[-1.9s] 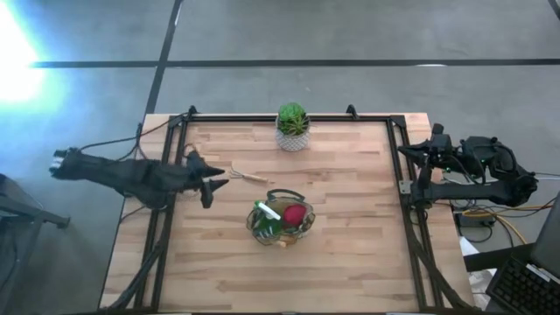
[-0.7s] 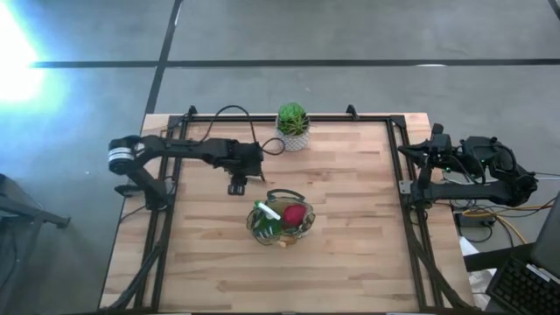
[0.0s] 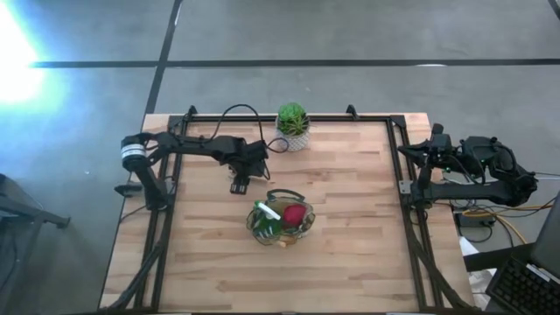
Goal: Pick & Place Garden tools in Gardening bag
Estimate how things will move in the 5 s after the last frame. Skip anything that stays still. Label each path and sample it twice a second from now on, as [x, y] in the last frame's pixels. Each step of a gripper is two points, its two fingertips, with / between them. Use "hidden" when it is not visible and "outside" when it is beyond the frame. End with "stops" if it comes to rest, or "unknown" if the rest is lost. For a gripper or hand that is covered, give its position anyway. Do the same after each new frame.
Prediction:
small hand rake with wooden handle: [248, 176] [248, 176] [248, 176] [247, 176] [246, 174] [244, 169] [258, 151] [279, 148] [288, 169] [292, 187] [290, 201]
robot's left gripper: [249, 172]/[247, 181] [248, 175]/[246, 183] [247, 180]/[246, 183] [247, 180]/[246, 183] [246, 180]/[246, 183] [247, 172]/[247, 175] [258, 150]/[259, 153] [279, 144]/[280, 147] [290, 160]/[292, 164] [298, 183]/[299, 187] [299, 199]/[300, 202]

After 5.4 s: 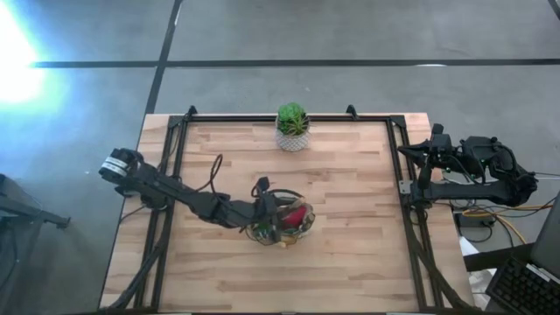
robot's left gripper: [296, 203]/[297, 206] [291, 204]/[292, 207] [289, 202]/[290, 206] [289, 204]/[290, 207] [289, 203]/[291, 209] [293, 204]/[294, 211] [292, 205]/[294, 213] [291, 214]/[291, 220] [252, 191]/[252, 192] [230, 189]/[230, 189] [230, 193]/[230, 193]

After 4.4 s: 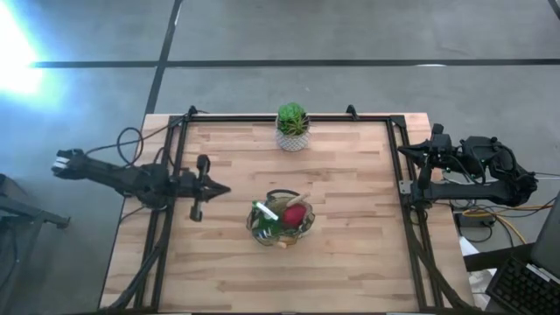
robot's right gripper: [396, 149]/[396, 149] [396, 149]/[396, 149] [396, 149]/[396, 149] [394, 145]/[394, 145] [354, 178]/[354, 178] [348, 195]/[348, 195] [356, 195]/[356, 195] stops

